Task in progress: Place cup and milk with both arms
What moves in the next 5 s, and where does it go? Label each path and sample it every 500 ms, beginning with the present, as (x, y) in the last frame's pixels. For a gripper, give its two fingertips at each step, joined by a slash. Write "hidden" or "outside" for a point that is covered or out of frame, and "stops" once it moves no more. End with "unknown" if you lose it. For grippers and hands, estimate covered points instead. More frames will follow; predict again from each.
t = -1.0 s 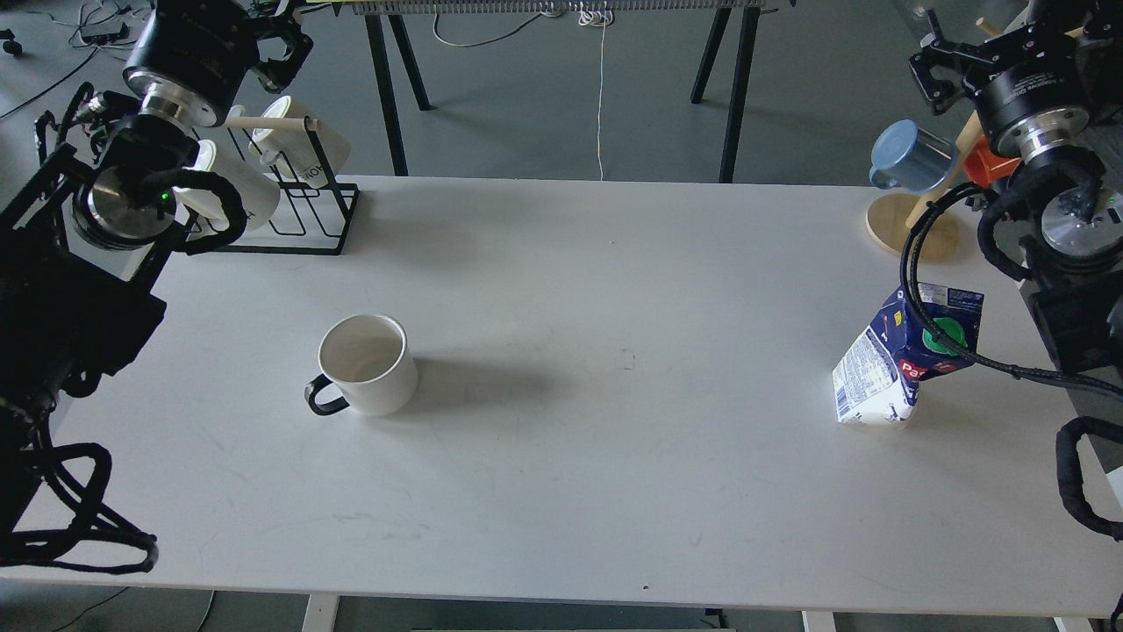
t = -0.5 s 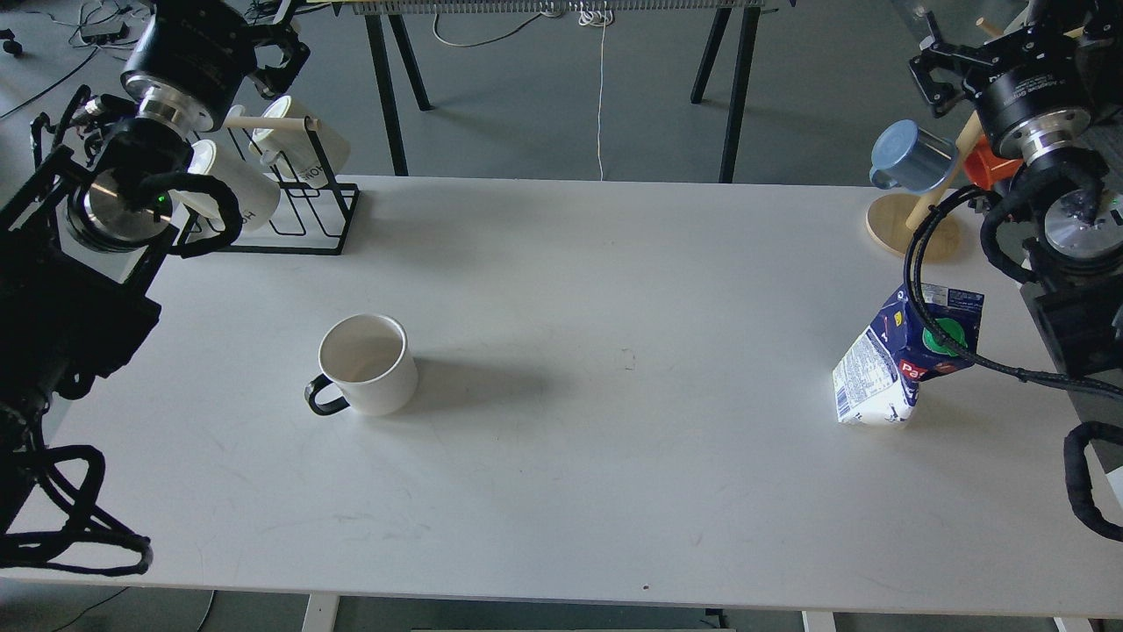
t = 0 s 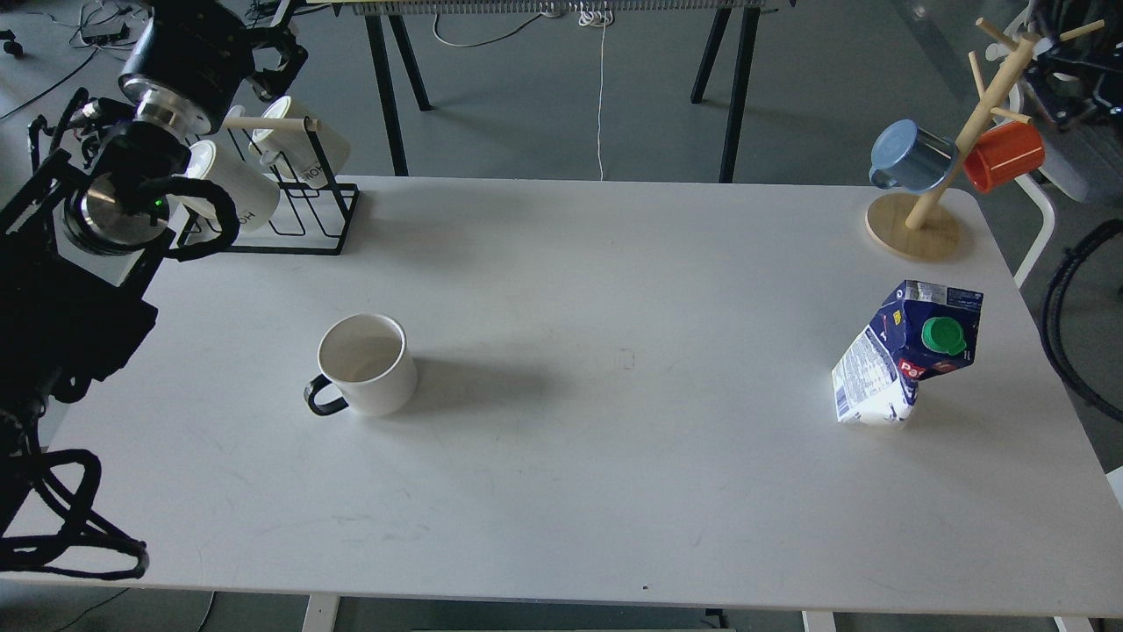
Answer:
white mug with black handle: (365, 367) (365, 367) (365, 367) (365, 367) (365, 369) (416, 348) (621, 346) (607, 387) stops
robot's left gripper: outside/(302, 13) (309, 35)/(327, 118) (335, 204)/(292, 201) (365, 323)/(330, 300) (346, 355)/(341, 351) (393, 302)/(392, 302) (616, 314)/(614, 312) (595, 360)/(590, 352) (604, 337)/(573, 301) (527, 12)/(499, 69) outside
robot's right gripper: outside/(1037, 19) outside/(1058, 20) outside/(1033, 16) outside/(1037, 19) outside/(1036, 19) outside/(1035, 19) outside outside outside outside/(1081, 42) outside/(1113, 233)

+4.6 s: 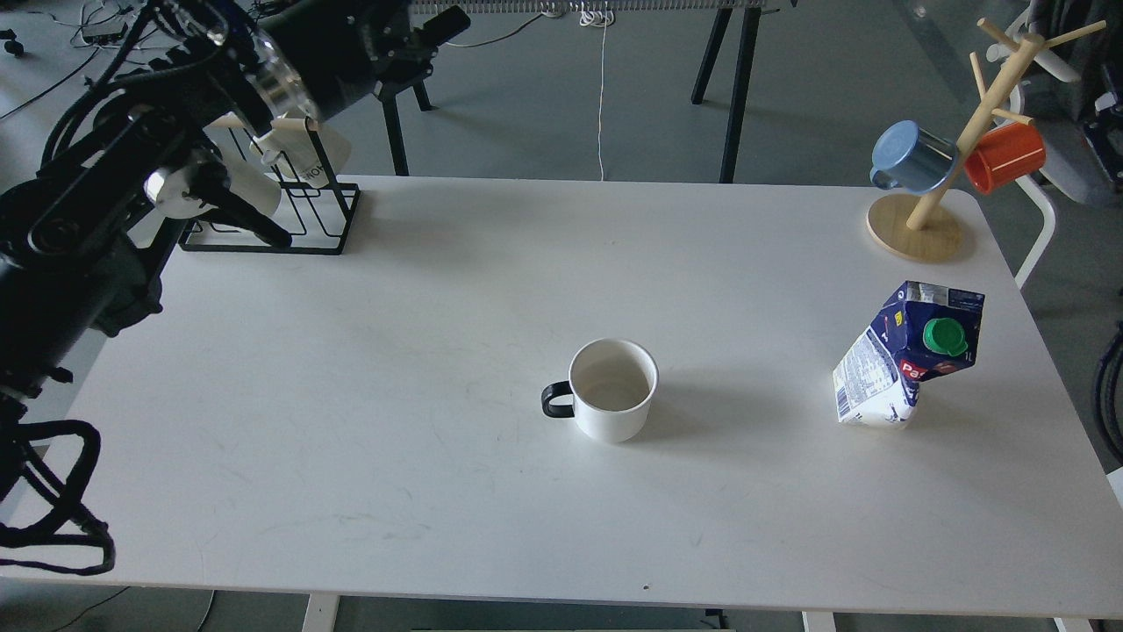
blue and white milk carton: (905, 353) (905, 353) (905, 353) (905, 353) (899, 354) (873, 361) (803, 358) (743, 356) (729, 355) (716, 353) (718, 358)
robot's left gripper: outside/(457, 29) outside outside/(290, 13) outside/(294, 17) outside/(287, 20) outside/(288, 19) outside/(281, 22) outside/(274, 26) outside/(262, 29) stops
robot's right gripper: outside/(1111, 80) outside/(1103, 320) (1061, 465)/(968, 486) (956, 401)/(880, 423) (906, 356)/(873, 364) (865, 377)/(854, 381) (780, 377)/(768, 380) (737, 368)/(726, 370) (718, 378)/(692, 384) (756, 381)/(681, 397) (811, 437)/(734, 459)

